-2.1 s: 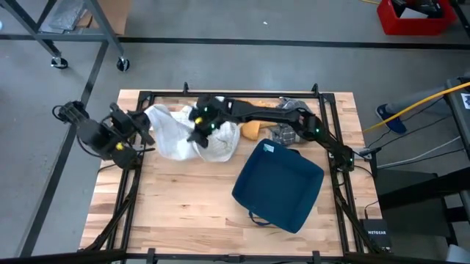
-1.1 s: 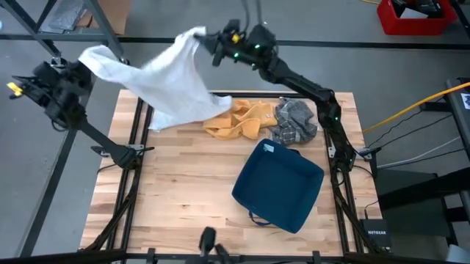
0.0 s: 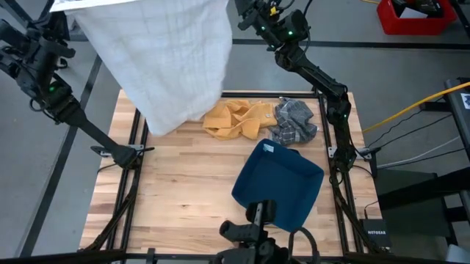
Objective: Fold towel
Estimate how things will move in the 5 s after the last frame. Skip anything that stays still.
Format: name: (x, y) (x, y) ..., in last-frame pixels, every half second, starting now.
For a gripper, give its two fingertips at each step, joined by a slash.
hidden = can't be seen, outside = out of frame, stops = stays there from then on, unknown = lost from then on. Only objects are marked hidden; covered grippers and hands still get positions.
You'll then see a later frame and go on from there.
white checked towel: (160, 52) (161, 48) (164, 47) (170, 49) (177, 67) (187, 95) (195, 119) (202, 134) (206, 152) (210, 171) (209, 174)
robot's left gripper: outside outside outside outside (97, 28)/(97, 28) (125, 64)/(125, 64) (142, 95)/(142, 95) (159, 130)/(159, 130) (166, 177)/(166, 177) (171, 218)/(171, 218) (177, 240)/(177, 240)
robot's right gripper: outside outside outside outside outside (233, 31)/(233, 31) (243, 70)/(243, 70) (244, 107)/(244, 107) (251, 143)/(251, 143) (261, 179)/(261, 179) (262, 168)/(262, 168)

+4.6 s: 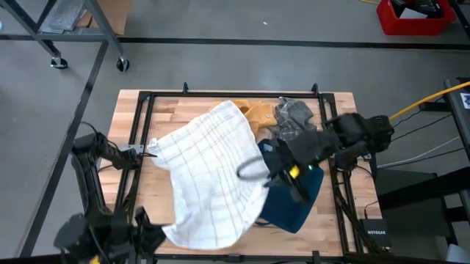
white checked towel: (211, 175) (208, 174) (208, 166) (211, 160) (211, 161) (211, 161) (211, 160) (210, 158) (208, 158) (208, 156) (207, 154)
robot's left gripper: (174, 227)/(174, 227) (179, 237)/(179, 237) (189, 217)/(189, 217) (202, 171)/(202, 171) (230, 201)/(230, 201) (202, 181)/(202, 181) (173, 174)/(173, 174) (169, 177)/(169, 177) (163, 181)/(163, 181) (165, 173)/(165, 173) (168, 157)/(168, 157)
robot's right gripper: (264, 185)/(264, 185) (260, 161)/(260, 160) (254, 139)/(254, 139) (255, 143)/(255, 143) (255, 147)/(255, 147) (256, 147)/(256, 147) (239, 118)/(239, 118) (228, 105)/(228, 105) (225, 109)/(225, 109) (216, 99)/(216, 99) (211, 94)/(211, 94)

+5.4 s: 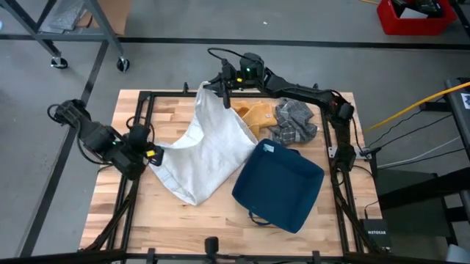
white checked towel: (203, 150) (201, 142) (196, 138) (191, 134) (195, 139) (198, 144) (202, 150) stops
robot's left gripper: (160, 147)/(160, 147) (151, 139)/(151, 139) (139, 128)/(139, 128) (129, 121)/(129, 121) (136, 140)/(136, 140) (144, 149)/(144, 149) (153, 162)/(153, 162) (159, 177)/(159, 177) (162, 184)/(162, 184) (166, 186)/(170, 190) (168, 187)/(171, 190)
robot's right gripper: (202, 85)/(202, 85) (196, 75)/(196, 75) (192, 67)/(192, 67) (194, 70)/(194, 70) (197, 75)/(197, 75) (206, 97)/(206, 97) (229, 113)/(229, 113) (235, 129)/(235, 129) (242, 129)/(242, 129) (245, 133)/(246, 127) (244, 136)/(247, 129)

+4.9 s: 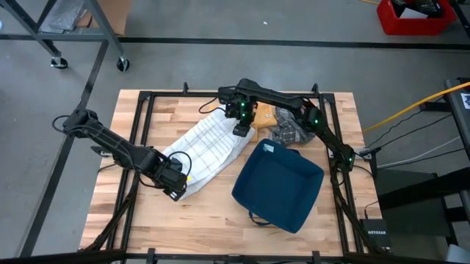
white checked towel: (205, 152) (205, 152) (204, 151) (204, 151) (204, 152) (204, 156) (201, 170) (201, 174) (201, 174) (198, 179) (195, 190)
orange cloth: (240, 119) (240, 119) (240, 119) (240, 119) (240, 119) (240, 119) (234, 123) (233, 125) (233, 125) (232, 126) (230, 128)
robot's left gripper: (168, 187)/(171, 190) (169, 182)/(171, 183) (171, 157)/(173, 159) (162, 152)/(164, 154) (160, 158)/(162, 160) (165, 171)/(166, 173) (167, 204)/(168, 206) (188, 204)/(189, 205) (192, 166)/(192, 166) (184, 163)/(184, 163) (174, 188)/(174, 188)
robot's right gripper: (245, 134)/(248, 127) (244, 131)/(246, 125) (247, 124)/(250, 117) (238, 136)/(243, 128) (233, 158)/(238, 150) (233, 180)/(238, 172) (238, 183)/(243, 173) (239, 154)/(243, 145) (239, 125)/(245, 118) (235, 132)/(241, 126) (238, 132)/(243, 128)

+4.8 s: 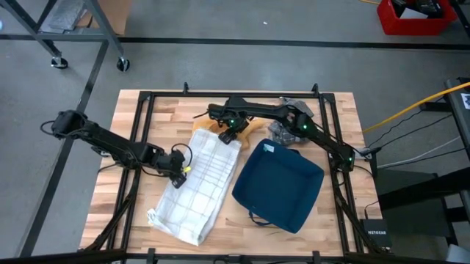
white checked towel: (195, 186) (195, 197) stops
blue fabric bin: (278, 186) (278, 186) (278, 186) (278, 186) (279, 186) (285, 188) (297, 194) stops
robot's left gripper: (180, 178)/(180, 178) (173, 195)/(173, 195) (182, 184)/(182, 184) (183, 183)/(183, 183) (180, 181)/(180, 181) (179, 181)/(179, 181) (180, 181)/(180, 181) (184, 182)/(184, 182) (185, 179)/(183, 185) (164, 200)/(159, 205) (151, 205)/(147, 209)
robot's right gripper: (235, 136)/(241, 131) (243, 126)/(246, 123) (239, 118)/(242, 115) (242, 127)/(244, 124) (231, 163)/(232, 158) (246, 185)/(247, 180) (241, 188)/(241, 183) (214, 187)/(216, 182) (208, 191)/(209, 185) (218, 224)/(217, 213) (214, 236)/(213, 225)

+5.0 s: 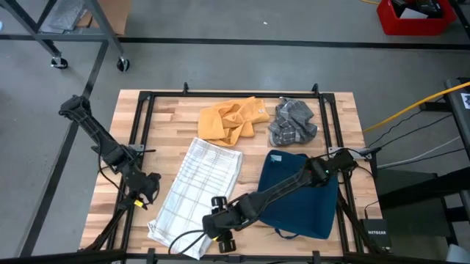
white checked towel: (196, 197) (196, 197) (196, 197) (196, 198) (196, 199) (197, 202) (199, 207) (200, 208) (200, 202) (200, 198) (201, 197)
robot's left gripper: (151, 204)/(147, 209) (154, 207)/(154, 212) (158, 209)/(160, 213) (160, 211)/(162, 215) (163, 216)/(165, 220) (158, 227)/(159, 228) (161, 236)/(161, 237) (154, 240)/(151, 243) (160, 236)/(154, 242) stops
robot's right gripper: (214, 236)/(213, 224) (209, 241)/(206, 230) (212, 245)/(207, 235) (212, 243)/(207, 234) (211, 246)/(206, 237) (210, 246)/(210, 246) (211, 254)/(211, 254) (210, 253)/(210, 252) (203, 228)/(204, 227) (202, 224)/(203, 223) (200, 217)/(200, 217)

